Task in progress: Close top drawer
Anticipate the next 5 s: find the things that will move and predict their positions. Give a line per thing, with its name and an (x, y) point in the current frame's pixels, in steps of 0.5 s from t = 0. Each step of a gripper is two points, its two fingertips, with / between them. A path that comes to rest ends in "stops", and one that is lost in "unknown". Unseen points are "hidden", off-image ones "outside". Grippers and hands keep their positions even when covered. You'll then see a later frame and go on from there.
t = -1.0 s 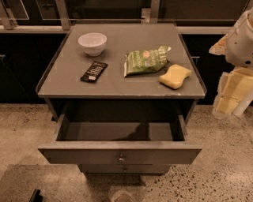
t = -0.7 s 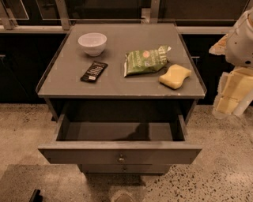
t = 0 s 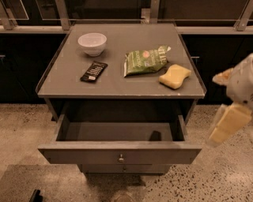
gray top drawer: (121, 130) (121, 130) (121, 130) (121, 130) (121, 130) (120, 129) (120, 127) (121, 125) (121, 123) (122, 117) (122, 111)
robot gripper: (211, 144)/(213, 79) (194, 165)/(202, 116) (183, 168)/(190, 146) (184, 163)/(185, 159) (183, 171)/(183, 167) (180, 171)/(182, 167) (178, 157)/(179, 154) (176, 155)/(177, 151) (174, 153)/(175, 150) (168, 144)/(169, 141) (162, 134)/(163, 131)

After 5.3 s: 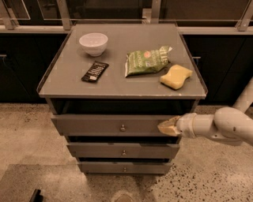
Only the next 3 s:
robot gripper: (158, 128)/(159, 125) (164, 130)/(165, 126) (171, 131)/(172, 128) (183, 143)/(184, 139) (184, 151)/(193, 140) (180, 157)/(201, 136) (176, 162)/(209, 132)

